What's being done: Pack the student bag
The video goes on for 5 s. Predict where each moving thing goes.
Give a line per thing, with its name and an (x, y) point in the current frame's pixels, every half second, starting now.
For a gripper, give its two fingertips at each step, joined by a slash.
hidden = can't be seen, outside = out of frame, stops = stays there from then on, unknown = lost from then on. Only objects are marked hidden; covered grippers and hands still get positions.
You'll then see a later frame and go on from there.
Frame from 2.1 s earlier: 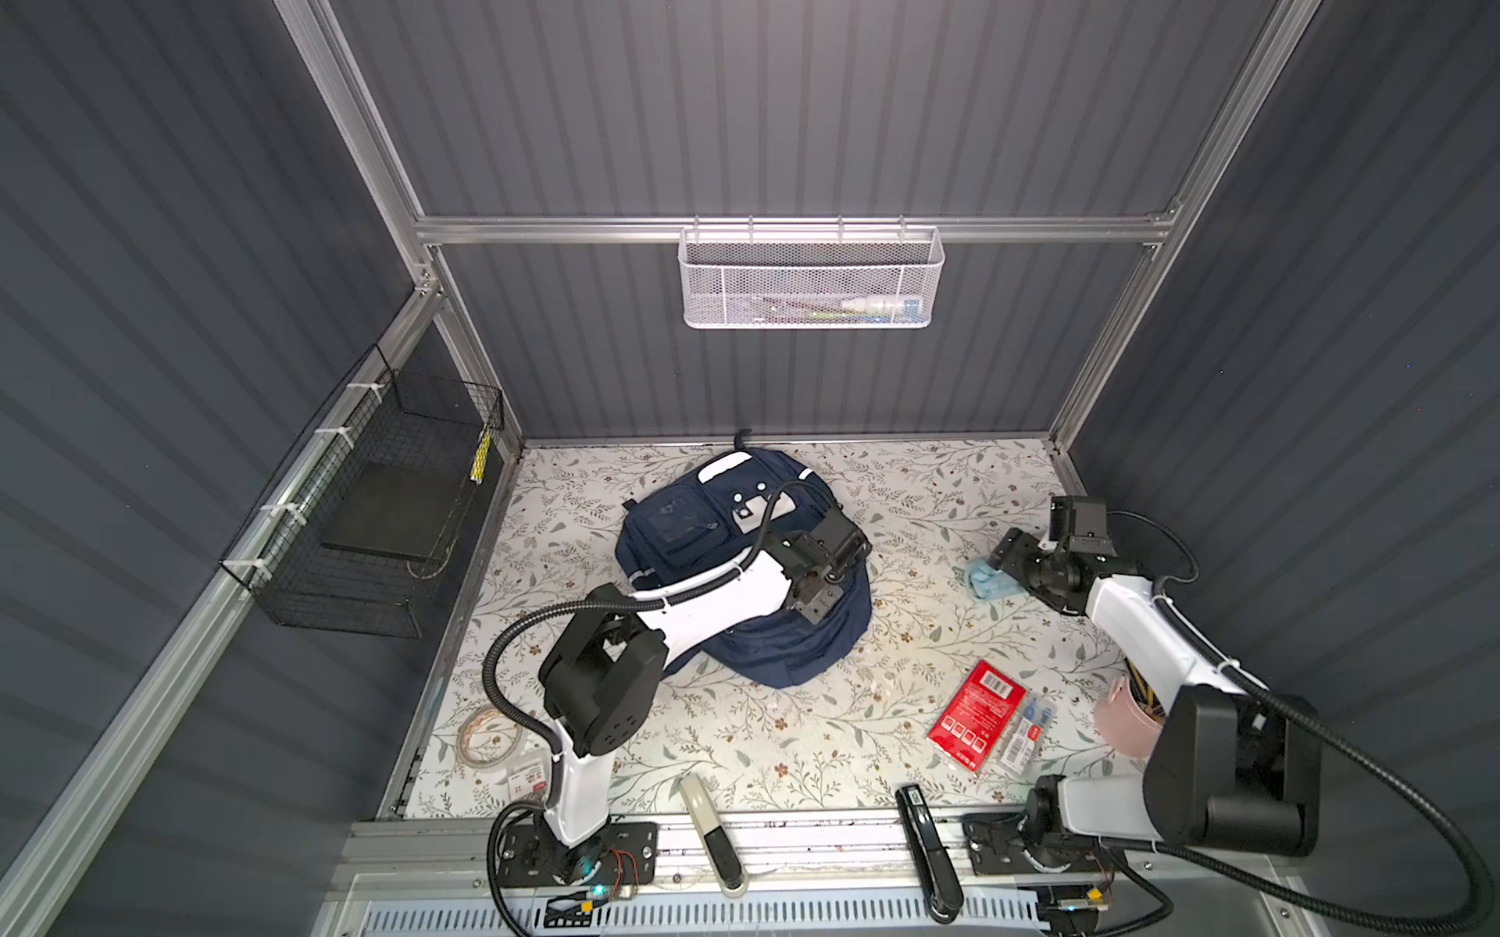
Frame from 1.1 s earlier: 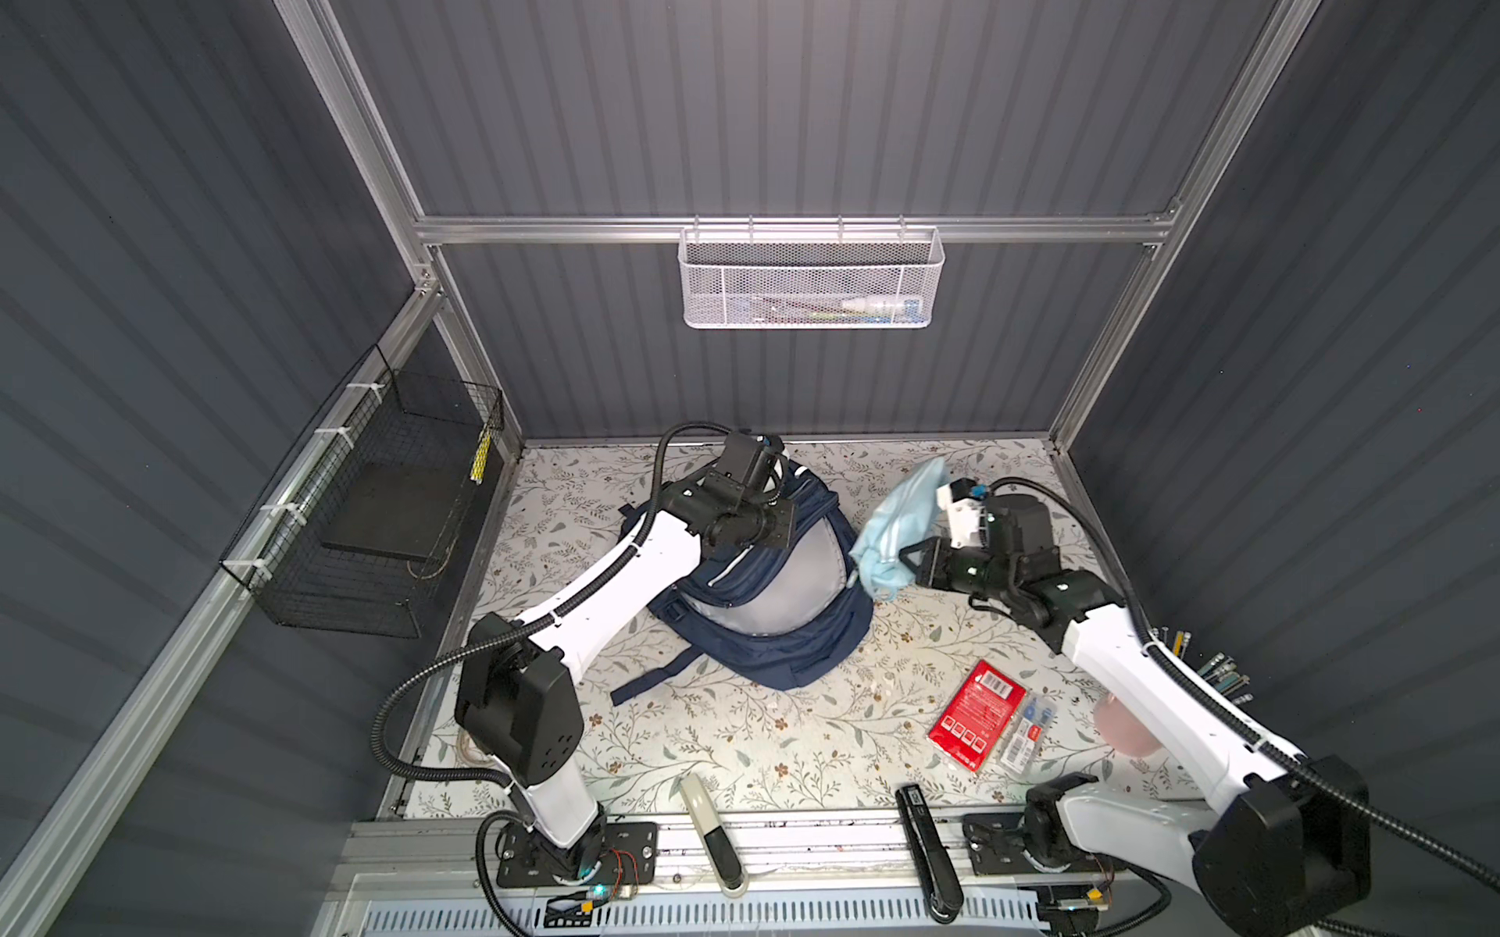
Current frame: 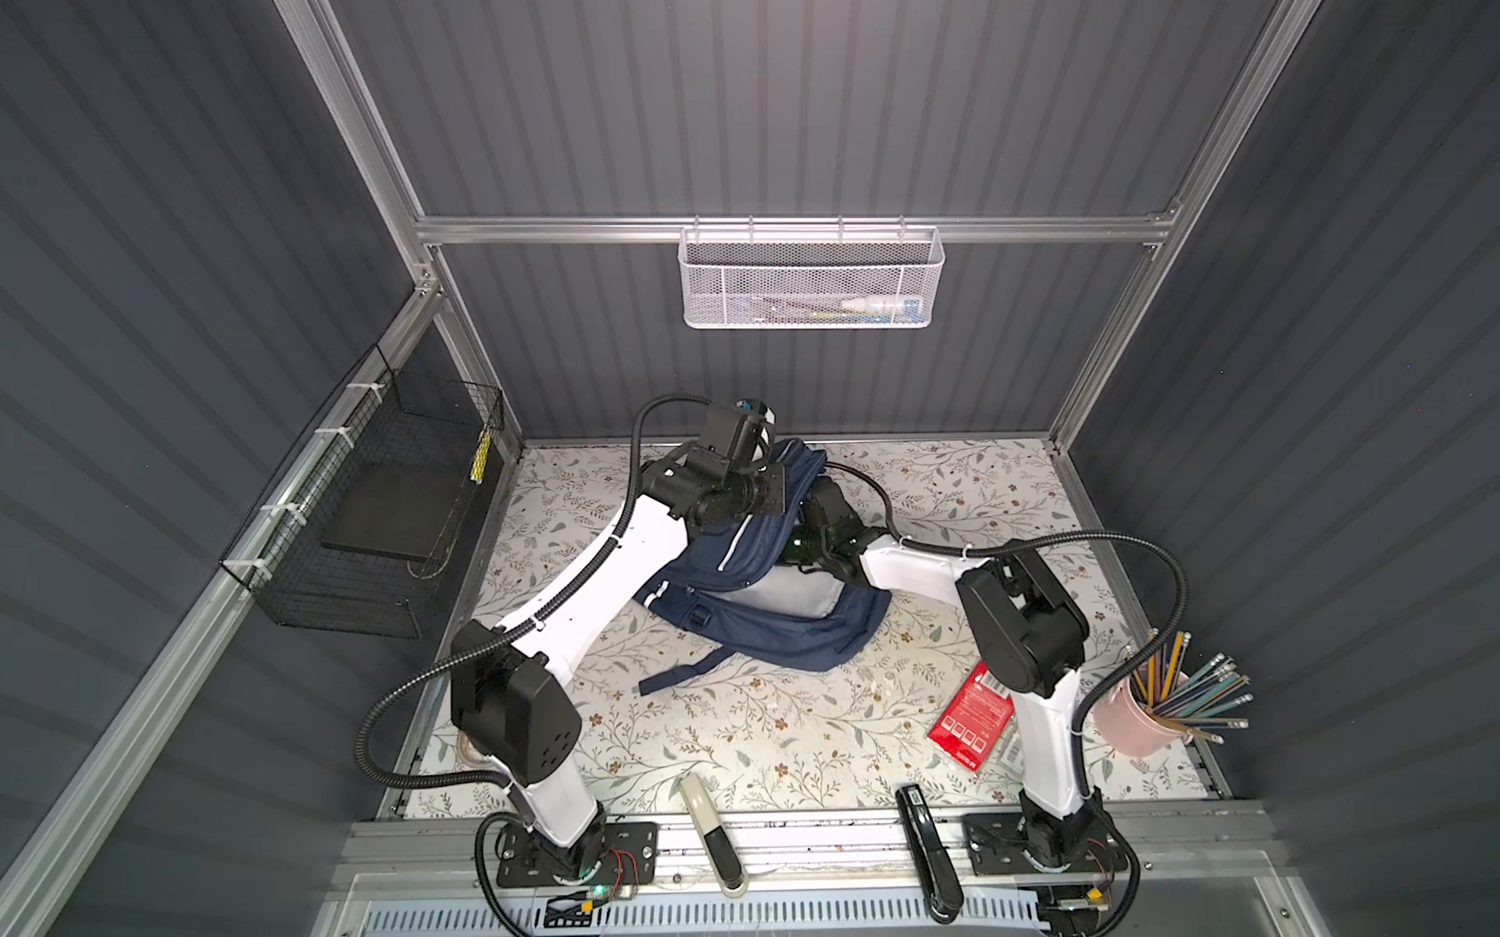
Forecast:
flat red packet: (977, 714) (977, 714) (977, 714) (978, 714) (963, 682) (940, 638) (946, 639) (945, 635) stops
left gripper: (771, 511)/(780, 504) (789, 540)/(795, 529) (817, 571)/(822, 552) (857, 598)/(862, 572) (877, 608)/(884, 583) (891, 618)/(895, 594) (928, 647)/(924, 620) (952, 651)/(947, 625) (943, 634)/(939, 611) (938, 621)/(935, 602) (942, 617)/(937, 603)
right gripper: (783, 560)/(785, 546) (850, 614)/(858, 593) (912, 662)/(925, 635) (945, 684)/(959, 656) (932, 662)/(942, 639) (917, 625)/(925, 605) (937, 608)/(948, 584) (954, 628)/(963, 600) (955, 622)/(965, 595) (956, 617)/(967, 594) (955, 607)/(962, 587)

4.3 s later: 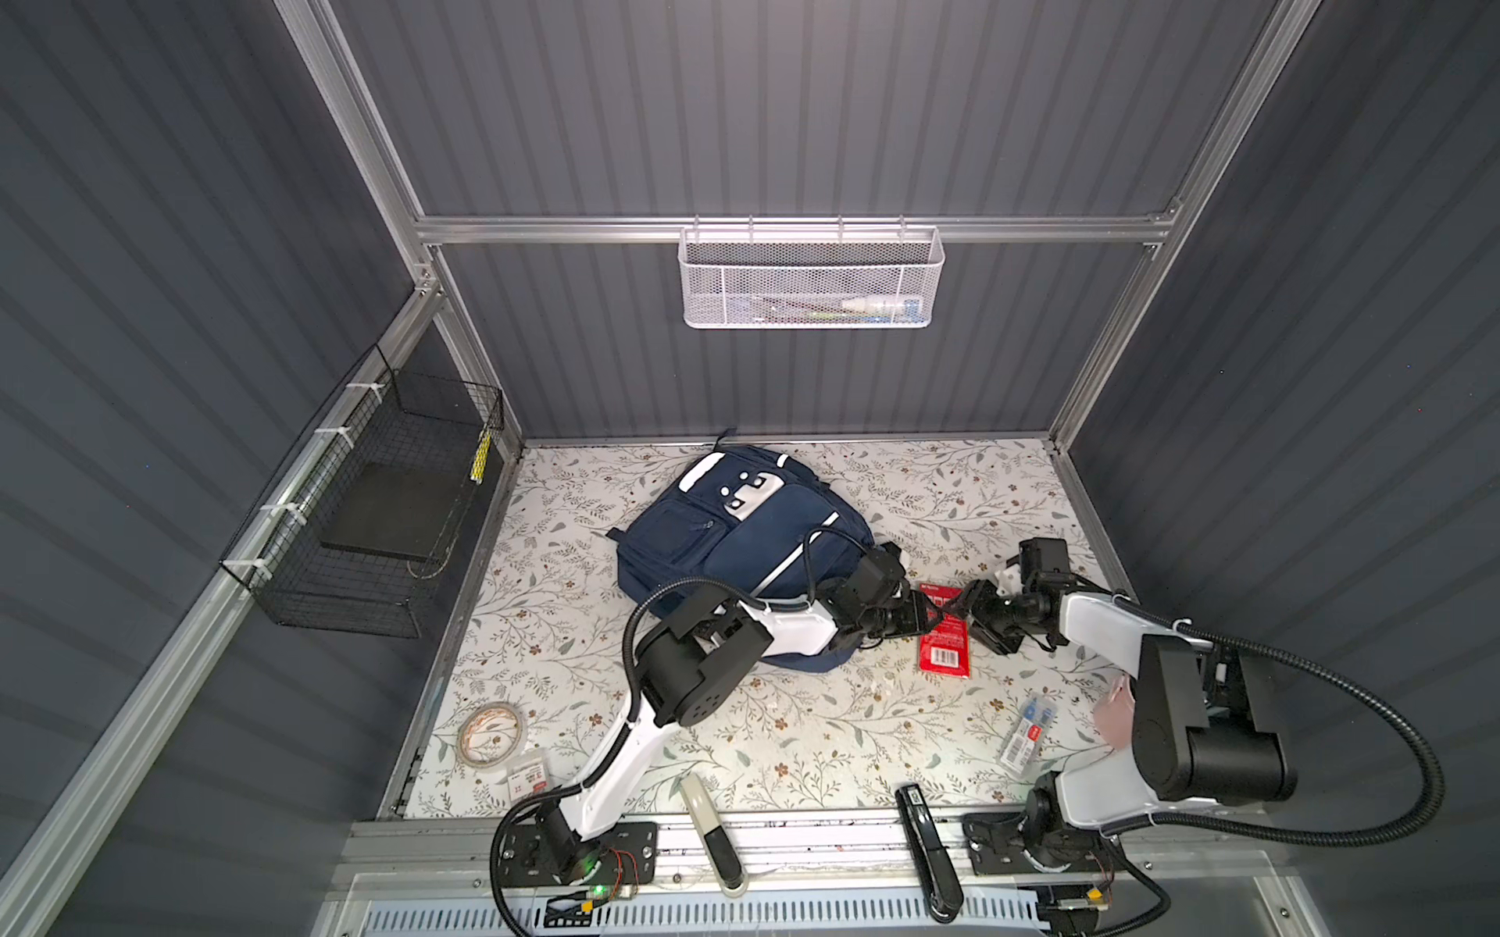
flat red packet: (942, 630) (945, 628) (936, 621) (933, 551) (930, 558) (936, 559) (923, 567) (834, 574) (790, 558) (797, 562) (802, 569)
left gripper: (937, 623)/(935, 602) (940, 618)/(935, 602) (944, 614)/(940, 604) (940, 545)/(937, 536) (942, 558)/(937, 548) (827, 570)/(832, 546) (823, 609)/(834, 600) (759, 532)/(769, 525) (773, 550)/(783, 543) (787, 565)/(795, 555) (790, 576)/(797, 567)
right gripper: (956, 618)/(966, 593) (956, 616)/(968, 595) (954, 594)/(953, 575) (929, 588)/(920, 568) (921, 586)/(914, 574) (922, 582)/(917, 573) (912, 590)/(907, 581) (825, 595)/(823, 586) (790, 567)/(790, 555) (809, 579)/(809, 565) (830, 593)/(827, 576)

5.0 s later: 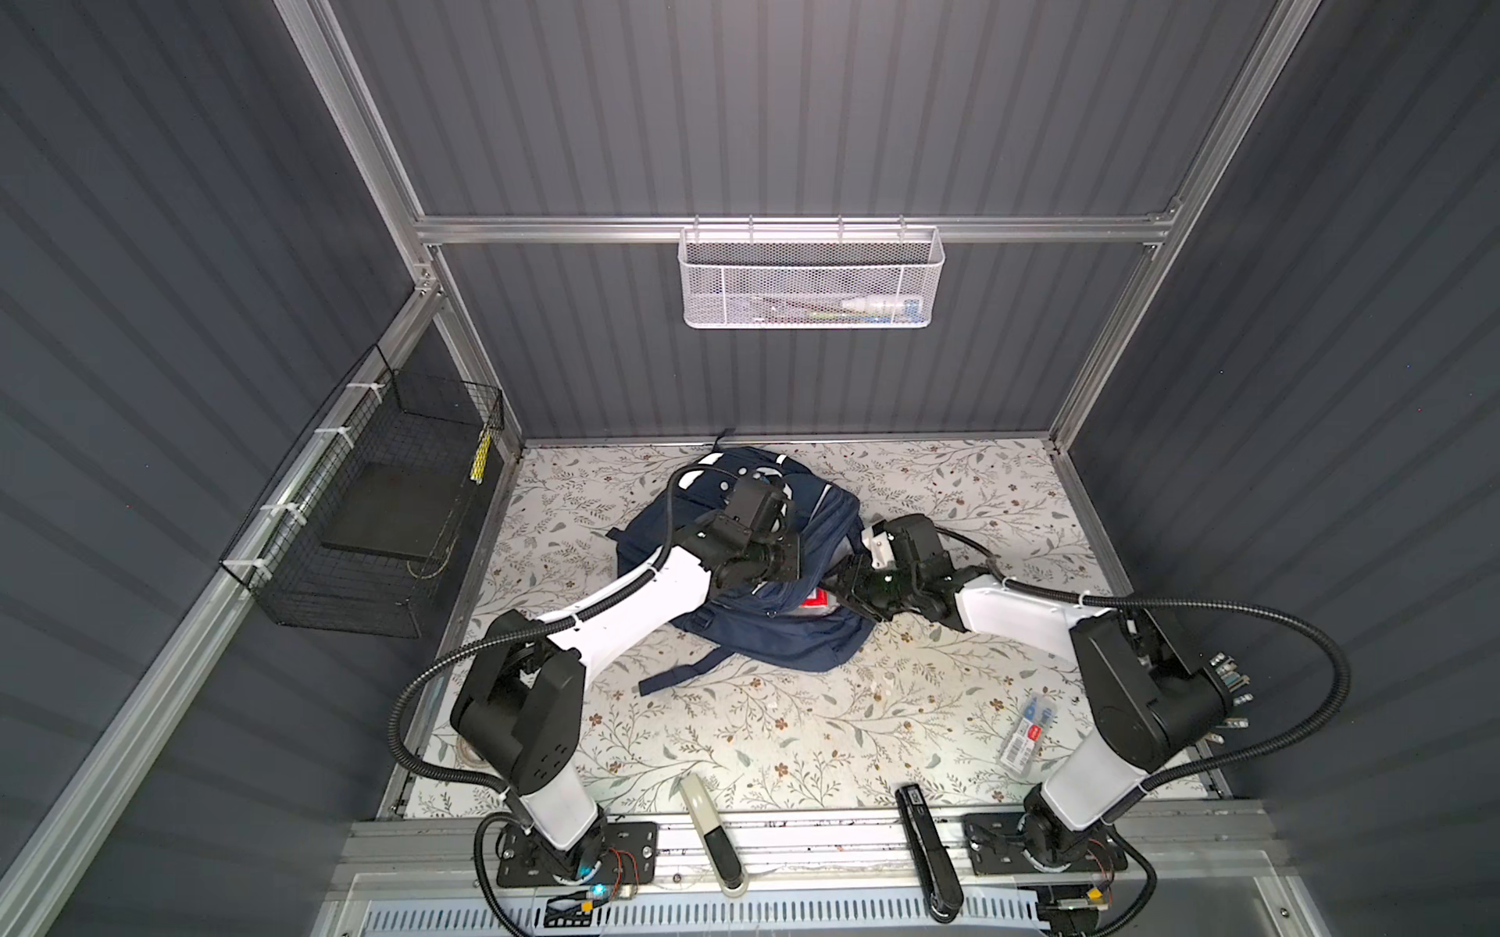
small clear plastic case: (1024, 733) (1024, 733) (1024, 733) (1024, 733) (1024, 733) (989, 710) (952, 670) (918, 621) (843, 571) (790, 560) hidden
left gripper: (790, 576)/(797, 567) (790, 579)/(797, 569) (830, 590)/(834, 565) (820, 618)/(825, 593) (832, 616)/(834, 593) (832, 611)/(834, 588) (830, 600)/(841, 576) (814, 589)/(825, 579) (783, 518)/(792, 509) (790, 529)/(798, 517) (825, 572)/(830, 550)
right gripper: (830, 593)/(827, 576) (825, 595)/(825, 579) (928, 632)/(942, 604) (987, 679)/(1001, 651) (982, 700)/(996, 675) (980, 689)/(991, 679) (945, 654)/(956, 647) (912, 607)/(921, 598) (840, 554)/(849, 547) (805, 557)/(813, 546) (851, 600)/(853, 576)

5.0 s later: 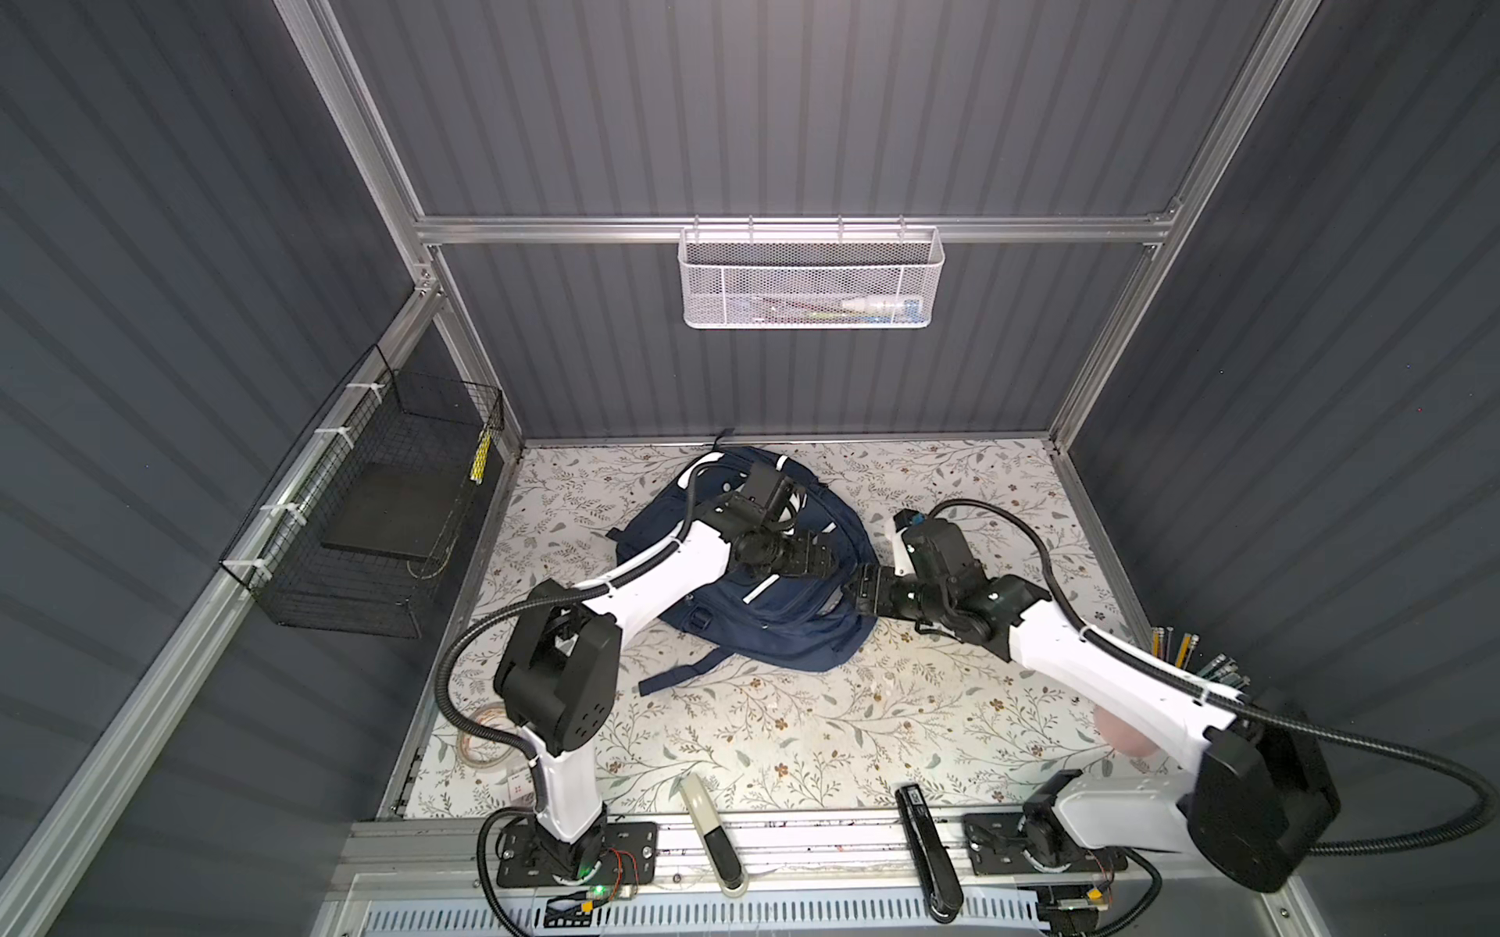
navy blue backpack: (752, 558) (752, 558) (756, 556) (771, 550) (796, 551) (800, 554) stops
left gripper: (825, 572)/(830, 550) (698, 583)/(705, 564) (673, 580)/(678, 565) (692, 573)/(695, 561) (719, 582)/(719, 570) (730, 592)/(730, 580) (727, 590)/(727, 579) (741, 595)/(741, 583) stops
right gripper: (851, 600)/(853, 576) (757, 641)/(755, 615) (701, 662)/(697, 640) (709, 642)/(706, 625) (738, 628)/(736, 614) (766, 631)/(763, 617) (806, 635)/(804, 621) (757, 635)/(755, 621) (764, 625)/(762, 614) (780, 630)/(778, 618) (849, 632)/(848, 620)

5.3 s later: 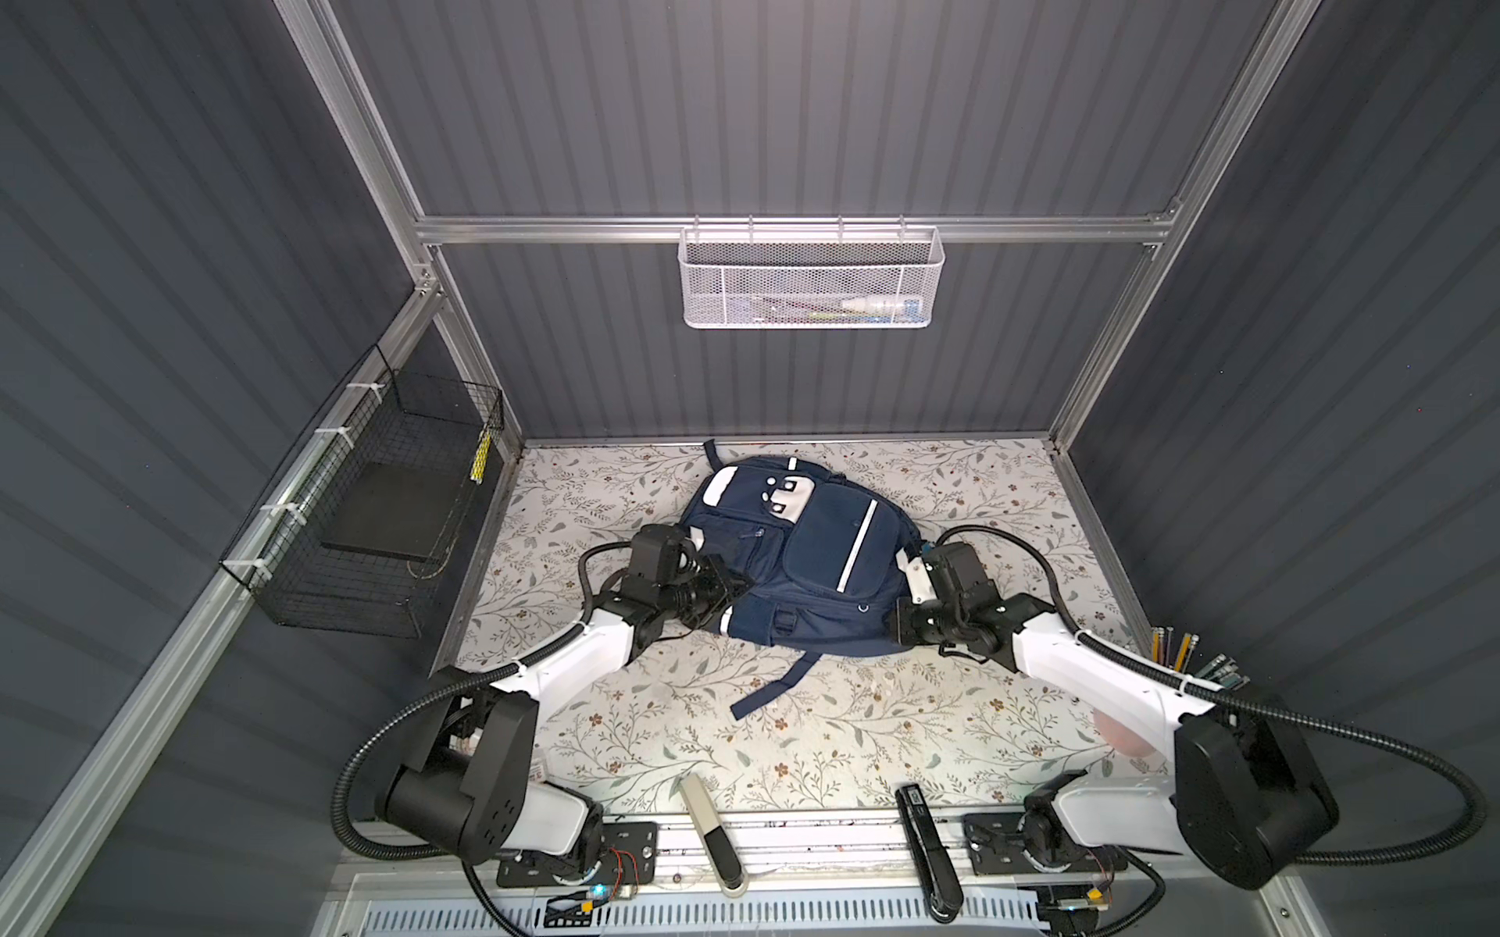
navy blue backpack: (802, 555) (790, 553) (771, 555) (764, 560) (760, 566) (768, 574) (775, 577) (763, 574) (745, 573) stops
left gripper: (743, 590)/(743, 579) (701, 543)/(698, 532) (719, 595)/(717, 583) (713, 606)/(711, 594) (701, 602)/(698, 590) (695, 598)/(692, 586) (713, 618)/(709, 606) (722, 612)/(717, 600) (707, 590)/(702, 579) (708, 628)/(705, 615) (714, 642)/(712, 630)
right gripper: (893, 628)/(893, 616) (832, 644)/(830, 632) (751, 636)/(747, 624) (799, 625)/(796, 613) (849, 627)/(847, 616) (804, 670)/(801, 658) (772, 684)/(767, 672) (801, 654)/(798, 642) (812, 637)/(809, 625) (768, 666)/(764, 654) (761, 677)/(756, 665)

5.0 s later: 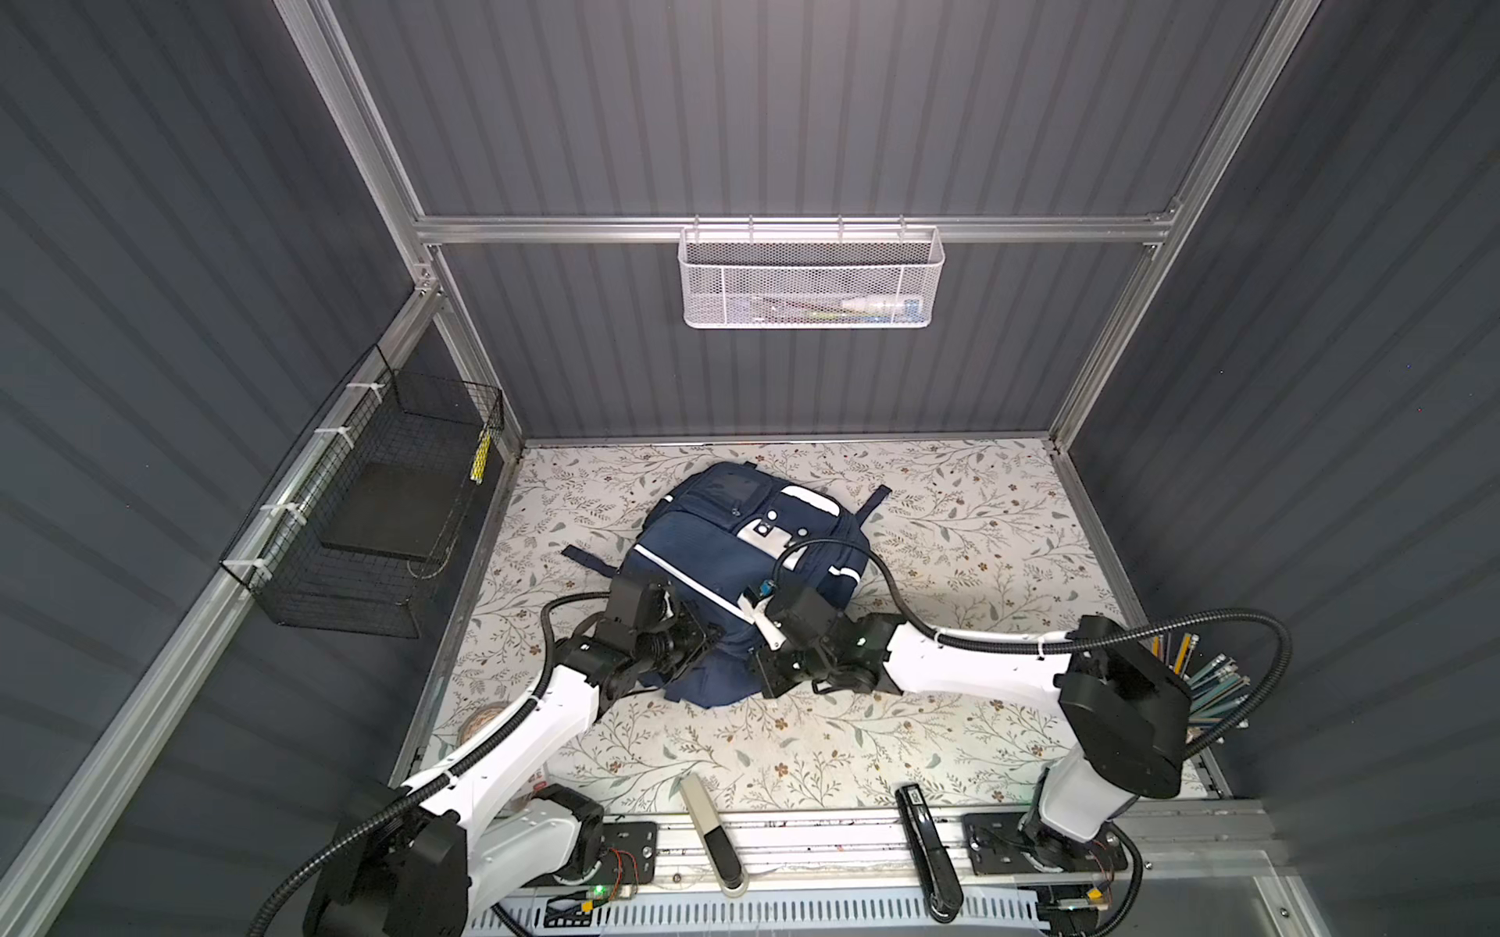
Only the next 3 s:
left gripper: (715, 642)/(712, 630) (726, 638)/(722, 626) (748, 635)/(743, 623) (787, 651)/(782, 633) (752, 604)/(747, 578) (696, 582)/(652, 568) (659, 574)/(581, 572)
right gripper: (762, 677)/(757, 665) (805, 627)/(802, 615) (845, 590)/(842, 579) (871, 573)/(870, 559) (895, 582)/(889, 554) (937, 595)/(936, 564) (970, 602)/(975, 572)

